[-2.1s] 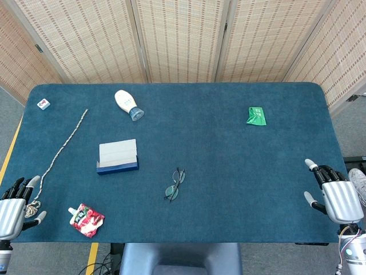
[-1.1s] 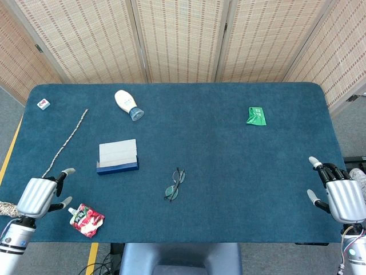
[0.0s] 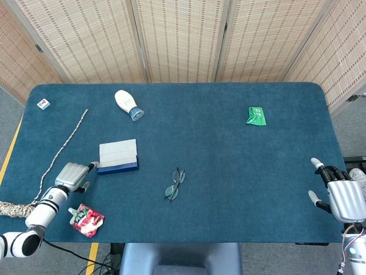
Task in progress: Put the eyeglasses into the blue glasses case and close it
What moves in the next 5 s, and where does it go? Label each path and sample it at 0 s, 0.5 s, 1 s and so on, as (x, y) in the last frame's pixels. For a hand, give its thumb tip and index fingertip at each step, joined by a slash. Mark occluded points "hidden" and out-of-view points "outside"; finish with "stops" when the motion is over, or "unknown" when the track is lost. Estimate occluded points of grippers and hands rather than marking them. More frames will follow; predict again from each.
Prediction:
blue glasses case: (118, 157) (117, 159) (119, 168) (122, 175) (115, 179) (104, 184) (94, 186) (94, 186) (100, 186) (109, 180) (113, 171)
left robot hand: (89, 183)/(98, 164) (93, 186)/(101, 168) (103, 193)/(113, 176) (120, 188)/(132, 171) (119, 181)/(131, 164) (106, 176)/(118, 158) (79, 175)/(89, 155) (81, 194)/(91, 174) (97, 195)/(106, 179) (107, 182)/(115, 167) (112, 173)/(121, 157)
right robot hand: (310, 192)/(312, 159) (312, 192)/(315, 160) (315, 193)/(319, 160) (317, 193)/(322, 160) (316, 194)/(322, 161) (316, 194)/(322, 162) (316, 195)/(322, 162) (315, 195)/(320, 163) (318, 195)/(324, 163) (321, 195)/(327, 163) (321, 195)/(328, 163)

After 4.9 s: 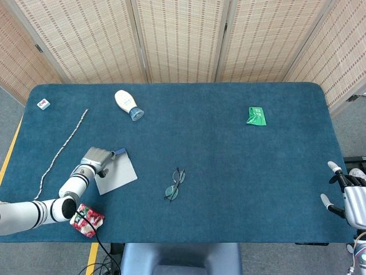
thin-framed eyeglasses: (175, 184) (175, 184) (175, 184) (175, 184) (175, 185) (163, 185) (158, 185) stops
left robot hand: (108, 171)/(114, 155) (131, 182)/(145, 164) (158, 195)/(175, 182) (168, 189)/(184, 175) (165, 188)/(181, 174) (142, 190)/(155, 175) (139, 190)/(150, 174) (150, 187)/(159, 173) (155, 186)/(162, 174) stops

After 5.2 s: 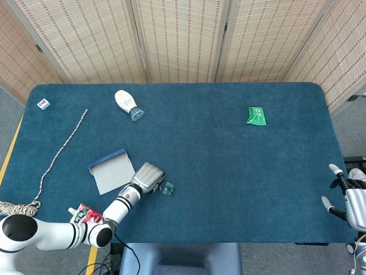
thin-framed eyeglasses: (158, 186) (143, 180) (124, 172) (118, 173) (116, 171) (115, 171) (114, 170) (114, 170) (113, 168) stops
left robot hand: (157, 186)/(164, 176) (142, 180)/(147, 170) (122, 175)/(125, 162) (114, 177)/(117, 161) (116, 175)/(123, 153) (128, 177)/(139, 152) (127, 176)/(140, 151) (122, 177)/(134, 151) (116, 171)/(126, 144) (112, 168)/(120, 142) (112, 170)/(121, 145)

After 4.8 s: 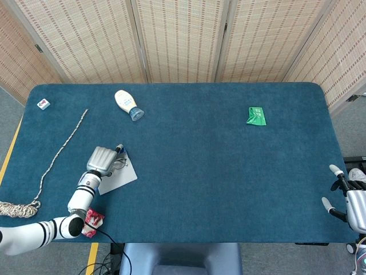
blue glasses case: (113, 171) (113, 171) (113, 171) (113, 171) (113, 171) (113, 171) (113, 171) (113, 171) (112, 170) (112, 168) (111, 164)
thin-framed eyeglasses: (112, 166) (112, 166) (110, 163) (109, 163) (109, 163) (109, 163) (109, 163) (109, 163) (109, 162) (109, 160) (110, 158)
left robot hand: (113, 171)/(122, 146) (112, 168)/(120, 143) (108, 165)/(115, 139) (114, 167)/(123, 143) (120, 181)/(132, 159) (116, 192)/(128, 170) (110, 194)/(121, 171) (109, 193)/(117, 172) (109, 192)/(116, 170) (107, 190)/(114, 166) (106, 182)/(111, 159)
right robot hand: (323, 198)/(331, 166) (325, 200)/(334, 167) (325, 199)/(334, 167) (324, 198)/(332, 166) (321, 197)/(328, 165) (319, 196)/(325, 164) stops

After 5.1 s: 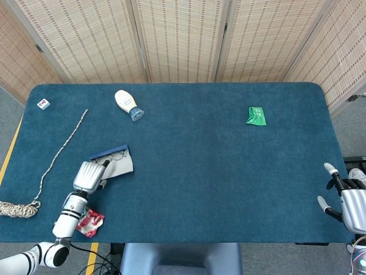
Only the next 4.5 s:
blue glasses case: (111, 163) (110, 163) (111, 165) (111, 172) (110, 169) (108, 166) stops
thin-framed eyeglasses: (110, 158) (110, 158) (110, 162) (111, 171) hidden hidden hidden hidden hidden hidden
left robot hand: (106, 181)/(111, 158) (109, 179)/(111, 164) (107, 179)/(109, 166) (103, 182)/(105, 169) (101, 170)/(103, 155) (100, 163)/(103, 147) (100, 158)/(104, 138) (106, 170)/(111, 149) (109, 172)/(113, 152) (108, 170)/(111, 145)

